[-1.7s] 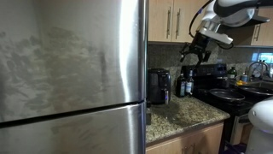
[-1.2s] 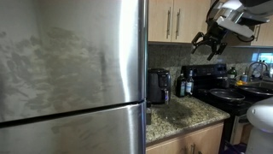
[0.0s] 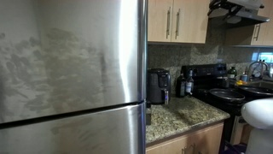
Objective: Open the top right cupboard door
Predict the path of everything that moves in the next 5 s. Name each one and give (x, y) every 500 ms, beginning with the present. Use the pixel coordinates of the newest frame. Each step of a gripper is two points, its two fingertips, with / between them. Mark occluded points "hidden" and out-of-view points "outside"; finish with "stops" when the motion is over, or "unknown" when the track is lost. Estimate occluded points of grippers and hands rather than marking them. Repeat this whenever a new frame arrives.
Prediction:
light wood cupboard door: (190, 21) (190, 21) (190, 21) (190, 21) (190, 21) (190, 21) (190, 21) (190, 21) (190, 21) (194, 21) (197, 21)
gripper: (222, 19)/(209, 15) (216, 14)/(204, 10) (206, 16)/(194, 15) (203, 17)/(191, 17) (194, 22)/(183, 23) (188, 25)/(178, 25) (185, 23)/(175, 22) (181, 21)/(176, 21) (179, 21)/(178, 21) (184, 20)/(182, 20) (194, 18)/(192, 18)

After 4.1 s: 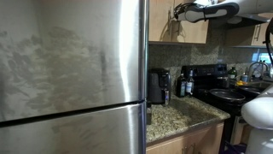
light wood cupboard door: (190, 21) (194, 21) (198, 21) (201, 21) (204, 21) (207, 20) (207, 20) (218, 20) (226, 20) stops
gripper: (179, 21)/(178, 21) (185, 20)/(183, 20) (196, 17)/(194, 17) (199, 17)/(197, 17) (209, 15)/(207, 15) (213, 14)/(211, 14) (215, 14)/(213, 14) (244, 13)/(241, 13) (268, 23)/(264, 23) (241, 34)/(229, 33) (225, 21)/(211, 21)

